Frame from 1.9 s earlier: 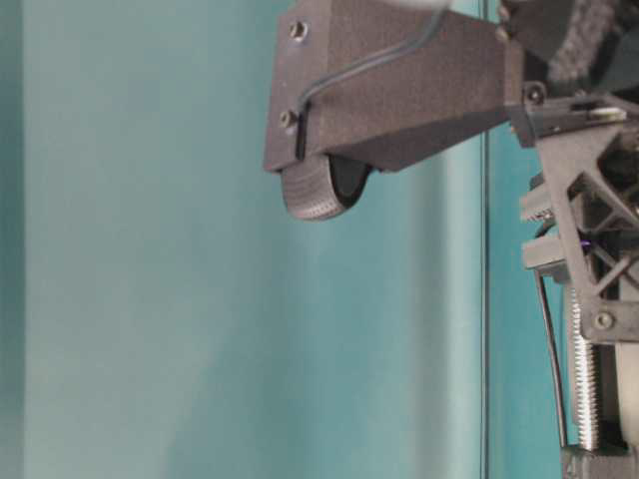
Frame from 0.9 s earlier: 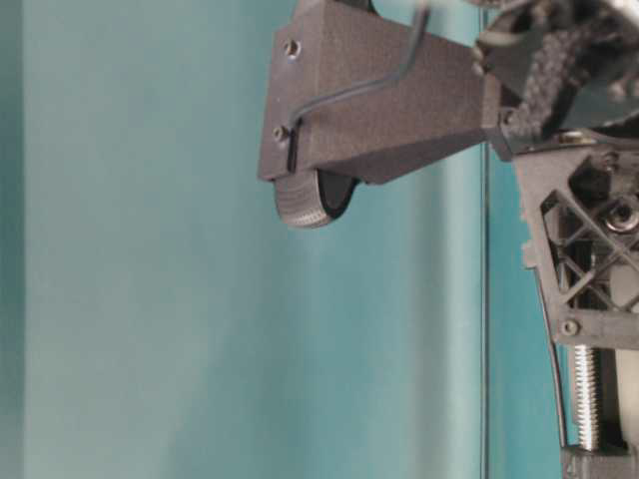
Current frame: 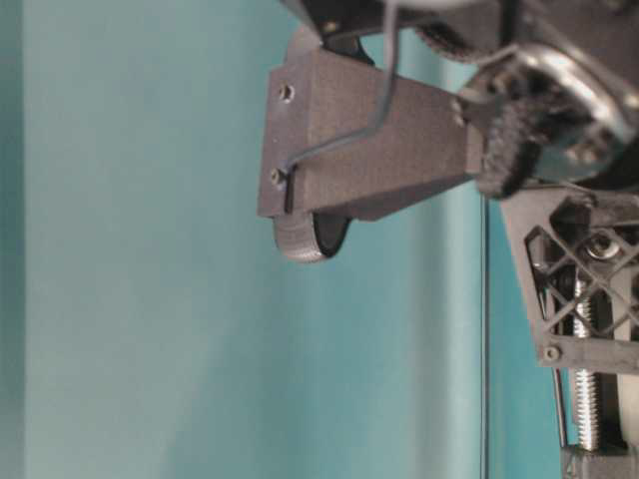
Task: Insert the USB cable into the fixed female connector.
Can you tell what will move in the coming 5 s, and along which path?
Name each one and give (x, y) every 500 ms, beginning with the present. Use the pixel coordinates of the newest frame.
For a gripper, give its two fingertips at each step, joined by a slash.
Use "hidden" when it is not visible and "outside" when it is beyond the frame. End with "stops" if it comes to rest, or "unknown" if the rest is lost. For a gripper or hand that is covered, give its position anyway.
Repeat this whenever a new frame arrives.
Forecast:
right gripper: (601, 220)/(603, 198) (611, 218)/(613, 196) (613, 216)/(615, 194) (614, 216)/(616, 194) (614, 216)/(616, 194) (615, 225)/(619, 185) (617, 239)/(626, 172) (622, 248)/(634, 166) (624, 241)/(637, 162) (611, 171)/(624, 129) (545, 67)/(559, 56)

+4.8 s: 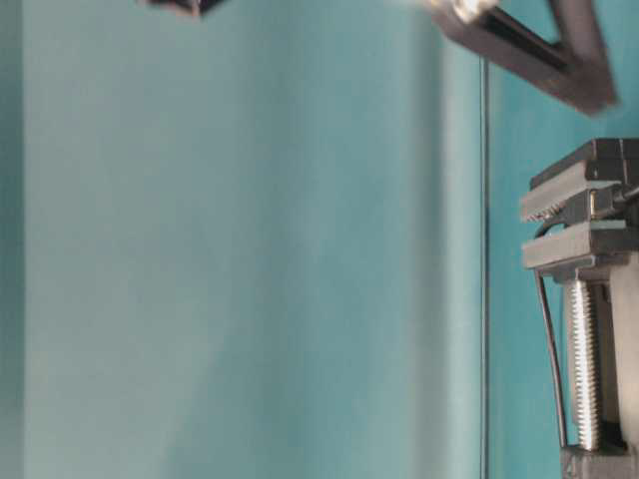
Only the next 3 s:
right gripper: (599, 112)/(611, 100) (496, 26)/(511, 16) outside outside outside outside outside

